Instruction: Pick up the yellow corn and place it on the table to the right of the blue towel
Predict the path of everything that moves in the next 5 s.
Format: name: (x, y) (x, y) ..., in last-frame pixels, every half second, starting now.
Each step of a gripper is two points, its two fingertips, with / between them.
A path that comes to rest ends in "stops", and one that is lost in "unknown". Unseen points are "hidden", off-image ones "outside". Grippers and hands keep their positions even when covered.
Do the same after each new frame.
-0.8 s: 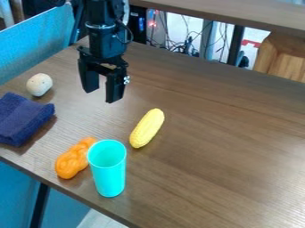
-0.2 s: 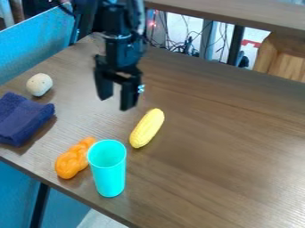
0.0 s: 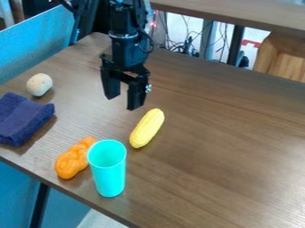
yellow corn: (147, 128) (146, 128) (144, 125) (137, 118) (130, 111) (116, 102) (97, 99) (91, 105) (90, 109) stops
robot gripper: (114, 96)/(134, 108) (132, 107)/(153, 119) (141, 112)/(161, 124) (134, 110)/(153, 121) (127, 107)/(144, 117) (112, 102)/(129, 111) (93, 99)/(109, 108) (87, 105)/(102, 113) (82, 104)/(98, 112) (77, 97)/(95, 105) (76, 83)/(95, 92)

